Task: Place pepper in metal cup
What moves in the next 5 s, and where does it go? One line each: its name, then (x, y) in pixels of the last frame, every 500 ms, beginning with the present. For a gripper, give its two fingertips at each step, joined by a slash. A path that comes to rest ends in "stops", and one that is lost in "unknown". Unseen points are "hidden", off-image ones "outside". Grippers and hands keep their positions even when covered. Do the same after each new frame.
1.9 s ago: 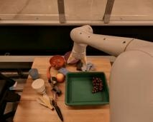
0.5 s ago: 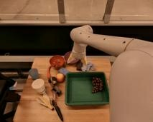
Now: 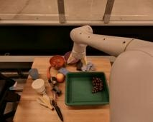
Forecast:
red bowl: (57, 62) (57, 62) (57, 62) (57, 62) (57, 62) (57, 62) (57, 62) (57, 61) (58, 60) (58, 59) (58, 59)
robot's right gripper: (70, 62)/(87, 65) (62, 61)/(78, 61) (46, 58)/(62, 57) (45, 58)/(62, 57) (38, 61)/(54, 59) (34, 66)/(51, 64) (36, 70)/(52, 69) (38, 72)/(53, 71) (43, 67)/(58, 67) (40, 66)/(54, 67) (41, 67)/(55, 68)

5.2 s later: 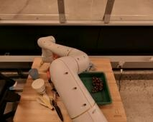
robot's right gripper: (42, 67)/(57, 68) (43, 68)/(57, 70) (45, 70)/(52, 71) (47, 69)/(48, 69) (47, 67)/(48, 67) (45, 66)/(50, 66) (41, 67)/(54, 67) (42, 67)/(55, 68) (42, 68)/(55, 69) (42, 69)/(54, 70) (47, 70)/(50, 71)

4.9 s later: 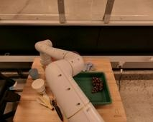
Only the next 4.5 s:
orange-red pepper: hidden hidden hidden hidden (52, 72) (51, 75) (52, 79) (52, 81) (52, 81) (53, 82)
robot's right gripper: (46, 71)/(51, 71) (47, 70)/(48, 70) (46, 63)/(47, 63) (51, 62)/(52, 62) (53, 69)/(54, 69) (52, 70)/(53, 70) (53, 74)/(54, 74) (51, 77)/(56, 77) (47, 77)/(60, 77) (46, 77)/(61, 77)

